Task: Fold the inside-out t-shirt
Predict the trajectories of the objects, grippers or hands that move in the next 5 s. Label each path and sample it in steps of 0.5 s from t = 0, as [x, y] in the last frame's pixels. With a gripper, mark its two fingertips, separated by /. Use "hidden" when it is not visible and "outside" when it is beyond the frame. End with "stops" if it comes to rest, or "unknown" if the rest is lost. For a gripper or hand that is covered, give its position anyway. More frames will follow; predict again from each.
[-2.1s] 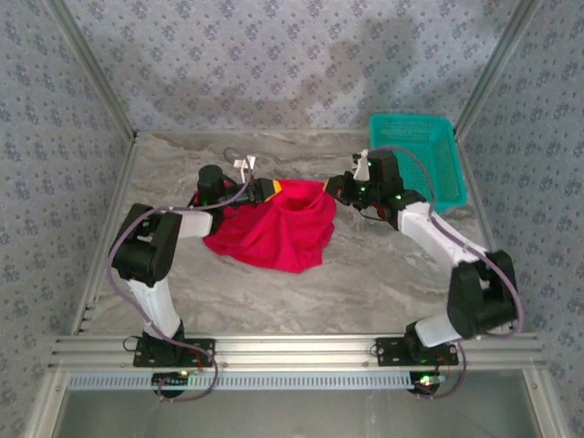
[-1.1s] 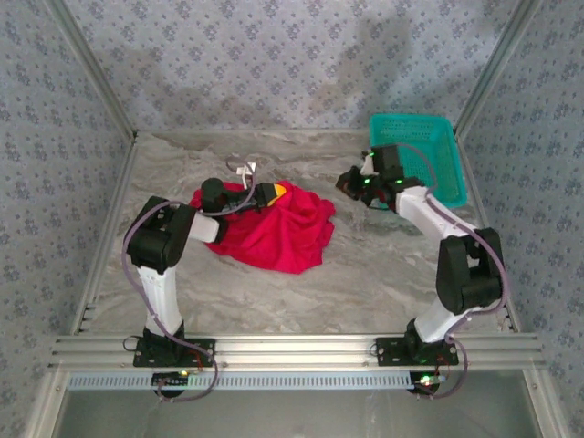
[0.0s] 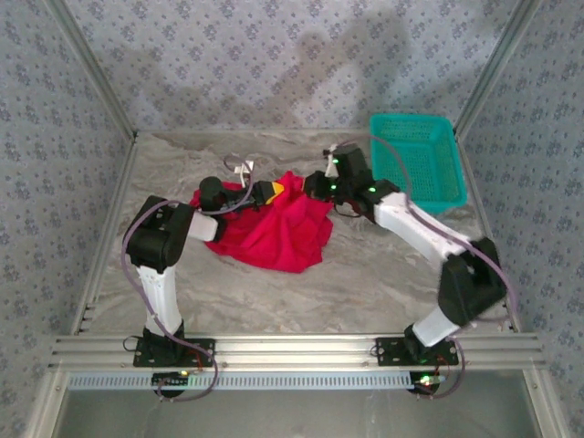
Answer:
red t-shirt: [270, 224] [270, 226] [269, 227] [269, 226] [269, 226] [269, 226] [271, 189] [271, 170] [269, 193] [264, 211] [259, 217]
robot's left gripper: [283, 188]/[283, 188] [283, 186]/[283, 186] [289, 191]/[289, 191] [285, 192]/[286, 188] [219, 187]/[233, 181] [219, 207]/[232, 202] [204, 164]/[204, 164] [134, 108]/[134, 108] [148, 111]/[148, 111] [162, 169]/[181, 160] [191, 217]/[204, 205]
robot's right gripper: [305, 187]/[305, 187] [333, 201]/[333, 201] [322, 202]/[340, 207] [303, 201]/[303, 201] [343, 177]/[343, 177] [339, 187]/[339, 187] [358, 163]/[358, 163] [396, 115]/[396, 115] [394, 90]/[394, 90] [323, 109]/[338, 117] [298, 188]/[315, 193]

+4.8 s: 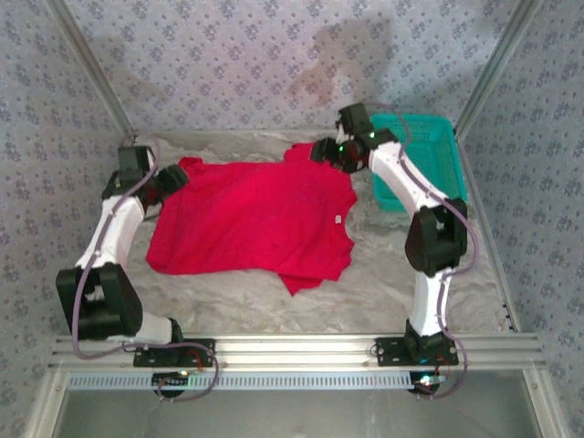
red t-shirt: [259, 217] [259, 217] [259, 197] [259, 197] [259, 197] [259, 197] [257, 191] [265, 193] stops
robot's left gripper: [165, 190]/[182, 178] [202, 210]/[214, 198] [195, 178]/[208, 166] [147, 239]/[158, 224] [156, 238]/[163, 225] [165, 231]/[165, 231] [144, 205]/[144, 205] [161, 207]/[161, 207] [162, 205]/[162, 205] [156, 200]/[163, 191] [157, 218]/[163, 210]
robot's right gripper: [315, 158]/[333, 165] [309, 200]/[325, 206] [309, 157]/[323, 163] [311, 199]/[327, 201] [311, 252]/[327, 253] [295, 274]/[314, 275] [325, 234]/[325, 234] [337, 199]/[337, 199] [342, 195]/[342, 195] [345, 186]/[345, 186] [344, 184]/[344, 184]

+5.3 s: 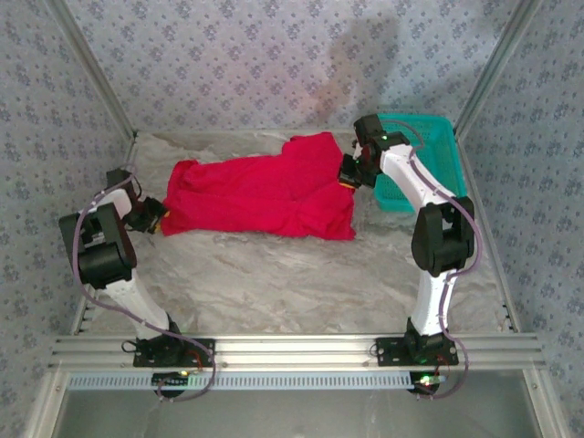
red t-shirt: [266, 192] [267, 187] [269, 173] [264, 189] [268, 192] [271, 195] [274, 197] [274, 197] [267, 174] [264, 164] [267, 172]
robot's left gripper: [160, 225]/[166, 215] [157, 209]/[157, 209] [125, 157]/[125, 157] [159, 183]/[159, 183] [167, 203]/[167, 203] [171, 206]/[171, 206] [171, 207]/[171, 207] [171, 207]/[171, 207] [160, 183]/[160, 183] [85, 92]/[85, 92] [30, 86]/[30, 86]
robot's right gripper: [344, 183]/[344, 183] [347, 181]/[347, 181] [375, 144]/[375, 144] [331, 176]/[331, 176] [308, 177]/[321, 181] [314, 191]/[324, 193] [310, 186]/[321, 188] [312, 189]/[321, 191] [327, 144]/[327, 144] [428, 60]/[428, 60] [474, 76]/[474, 76]

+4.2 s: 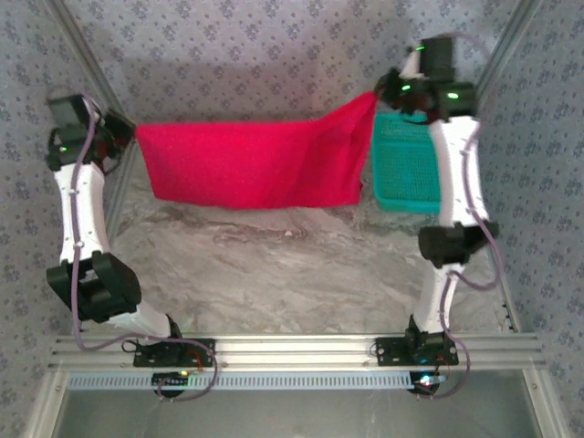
red t-shirt: [262, 159] [265, 167] [269, 176] [272, 184] [266, 91] [268, 178] [271, 204] [273, 230] [274, 232] stops
robot's left gripper: [132, 128]/[132, 128] [55, 84]/[55, 84] [59, 97]/[59, 97] [116, 106]/[116, 106] [94, 47]/[94, 47] [154, 220]/[154, 220] [154, 244]/[154, 244] [152, 250]/[153, 247] [144, 256]/[150, 242] [188, 203]/[195, 193] [203, 176]/[210, 168]
robot's right gripper: [374, 91]/[374, 91] [460, 69]/[460, 70] [457, 73]/[457, 73] [395, 52]/[395, 52] [415, 45]/[416, 45] [374, 213]/[374, 213] [378, 250]/[378, 250] [381, 280]/[382, 280] [389, 266]/[400, 283] [324, 180]/[339, 187] [305, 156]/[316, 163]

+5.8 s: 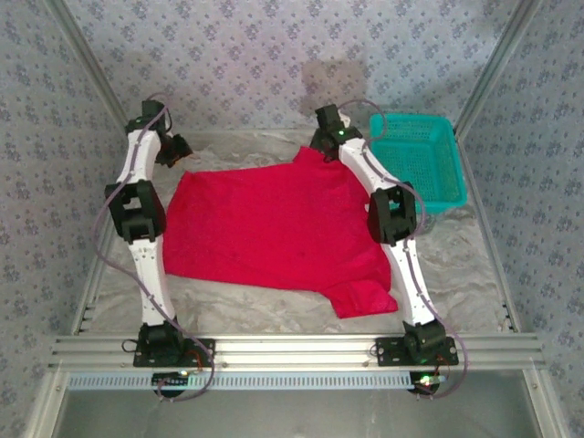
red t-shirt: [281, 230] [281, 230] [281, 230] [267, 216] [258, 210] [258, 212] [265, 224] [269, 228] [268, 230] [267, 232] [270, 227]
robot's left gripper: [180, 161]/[188, 156] [189, 174]/[198, 171] [189, 176]/[189, 176] [178, 157]/[178, 157] [179, 140]/[179, 140] [164, 141]/[164, 141] [142, 144]/[143, 141] [203, 153]/[205, 150] [209, 206]/[211, 204] [207, 229]/[209, 227] [208, 230]/[209, 229]
robot's right gripper: [320, 142]/[334, 148] [316, 137]/[332, 142] [313, 143]/[329, 150] [331, 131]/[332, 131] [317, 99]/[324, 103] [301, 190]/[309, 194] [323, 215]/[330, 218] [303, 180]/[319, 183] [290, 153]/[312, 155] [296, 166]/[297, 166] [298, 125]/[299, 125]

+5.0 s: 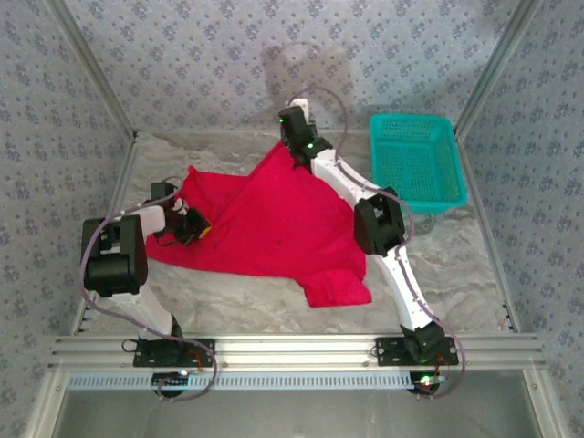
red t-shirt: [270, 227] [270, 226] [270, 224] [270, 221] [271, 220] [272, 220] [272, 210] [273, 194] [274, 188] stops
robot's left gripper: [208, 230]/[209, 229] [206, 233]/[207, 231] [207, 190]/[208, 189] [200, 188]/[200, 186] [181, 187]/[183, 185] [195, 209]/[199, 205] [202, 204]/[205, 199] [170, 196]/[174, 191] [173, 190]/[179, 185] [173, 200]/[181, 195] [177, 195]/[177, 195]
robot's right gripper: [299, 126]/[300, 126] [304, 145]/[323, 145] [295, 149]/[310, 152] [305, 155]/[316, 162] [323, 151]/[336, 159] [308, 181]/[327, 186] [319, 189]/[336, 195] [317, 173]/[334, 179] [316, 190]/[335, 195] [318, 197]/[337, 201] [334, 218]/[348, 220]

